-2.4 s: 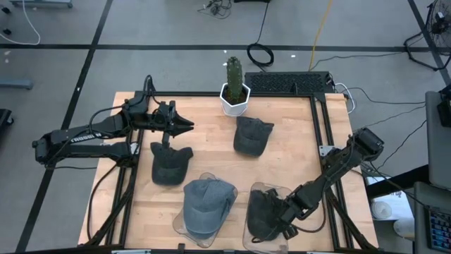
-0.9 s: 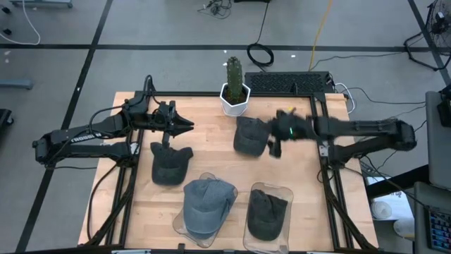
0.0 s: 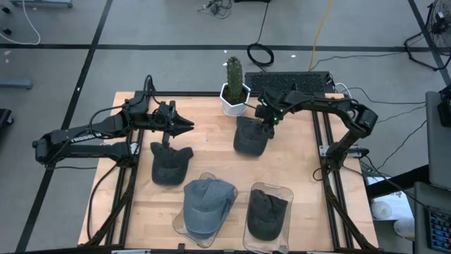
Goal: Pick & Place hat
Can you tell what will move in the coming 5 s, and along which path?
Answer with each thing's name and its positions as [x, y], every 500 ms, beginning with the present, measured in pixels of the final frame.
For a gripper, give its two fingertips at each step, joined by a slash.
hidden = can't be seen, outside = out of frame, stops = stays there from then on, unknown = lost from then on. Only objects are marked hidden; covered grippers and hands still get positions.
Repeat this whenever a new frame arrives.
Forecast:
dark gray baseball cap: [252, 136] [256, 136] [259, 134] [262, 132] [266, 145] [273, 177] [272, 208] [265, 225] stops
robot's right gripper: [261, 133]/[263, 125] [265, 134]/[266, 128] [268, 131]/[268, 131] [268, 124]/[268, 124] [275, 135]/[275, 135] [285, 169]/[285, 169] [285, 202]/[285, 202] [279, 229]/[279, 229] [275, 226]/[275, 226] [273, 228]/[273, 227] [276, 230]/[276, 216]

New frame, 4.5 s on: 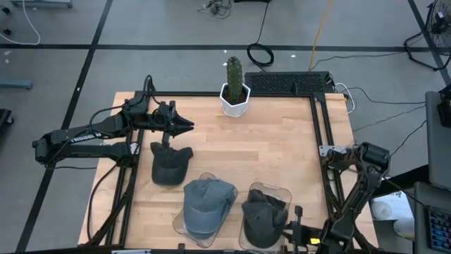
dark gray baseball cap: [264, 223] [264, 223] [264, 223] [265, 219] [266, 214] [266, 211] stops
robot's right gripper: [273, 228]/[273, 227] [276, 230]/[276, 216] [265, 222]/[265, 221] [265, 220]/[265, 220] [270, 212]/[270, 212] [270, 203]/[270, 203] [266, 218]/[266, 218] [265, 212]/[265, 212] [266, 222]/[266, 222] [266, 221]/[266, 221] [272, 198]/[272, 198]

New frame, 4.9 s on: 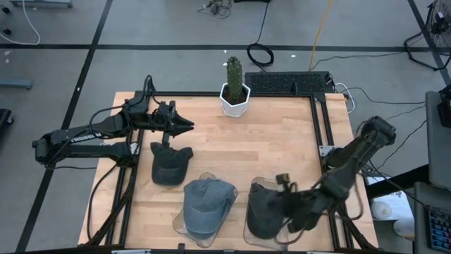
robot's left gripper: [194, 124]/[194, 128] [194, 124]/[194, 128] [194, 122]/[194, 126] [194, 129]/[193, 133] [181, 174]/[182, 180] [169, 194]/[171, 199] [159, 189]/[162, 199] [160, 183]/[161, 193] [155, 179]/[157, 188] [157, 173]/[159, 182] [151, 169]/[160, 177]
robot's right gripper: [268, 205]/[268, 205] [276, 180]/[276, 176] [286, 171]/[286, 156] [284, 164]/[285, 151] [284, 164]/[285, 151] [284, 164]/[285, 152] stops

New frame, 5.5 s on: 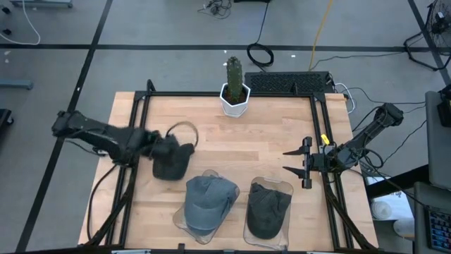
dark gray baseball cap: [172, 159] [172, 159] [172, 159] [171, 154] [187, 143] [214, 145] [240, 157] [228, 164] [234, 168] [236, 166] [237, 165]
robot's left gripper: [167, 151]/[172, 161] [167, 144]/[170, 153] [168, 148]/[170, 157] [167, 157]/[167, 158] [181, 134]/[181, 134] [215, 142]/[215, 143] [233, 152]/[233, 152] [224, 167]/[224, 167] [232, 171]/[232, 171] stops
robot's right gripper: [283, 166]/[283, 155] [282, 167]/[283, 155] [282, 167]/[283, 155] [282, 167]/[283, 155] [277, 157]/[278, 147] [264, 160]/[263, 151] [260, 159]/[258, 151] [263, 159]/[260, 152] [250, 164]/[246, 159] [241, 164]/[238, 159] [248, 176]/[241, 171]

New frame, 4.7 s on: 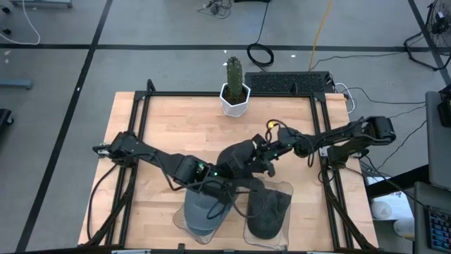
dark gray baseball cap: [237, 166] [237, 164] [237, 162] [247, 165] [253, 166] [261, 187] [288, 232] [264, 221] [270, 222] [276, 223] [272, 222]
robot's left gripper: [236, 170]/[235, 170] [234, 167]/[233, 167] [236, 165]/[236, 165] [241, 170]/[240, 171] [236, 170]/[235, 172] [235, 154]/[234, 156] stops
robot's right gripper: [240, 170]/[236, 165] [245, 177]/[240, 171] [238, 169]/[235, 163] [246, 168]/[246, 168] [259, 161]/[259, 161] [271, 196]/[271, 196] [288, 222]/[288, 222] [283, 229]/[283, 229] [284, 230]/[284, 230] [284, 230]/[284, 230] [275, 227]/[275, 227]

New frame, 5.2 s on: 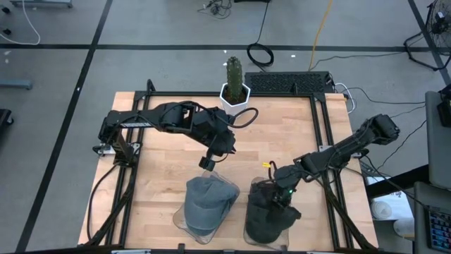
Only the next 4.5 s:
robot's left gripper: [235, 150]/[235, 152] [235, 150]/[235, 152] [226, 183]/[224, 184] [216, 190]/[214, 192] [196, 160]/[195, 162] [186, 150]/[185, 151] [183, 155]/[183, 156] [183, 157]/[183, 159] [183, 156]/[183, 158] [184, 153]/[183, 154]
robot's right gripper: [267, 221]/[267, 221] [263, 215]/[256, 205] [271, 216]/[267, 210] [290, 192]/[289, 191] [292, 155]/[292, 155] [291, 156]/[291, 155] [286, 163]/[286, 163] [284, 150]/[284, 150] stops

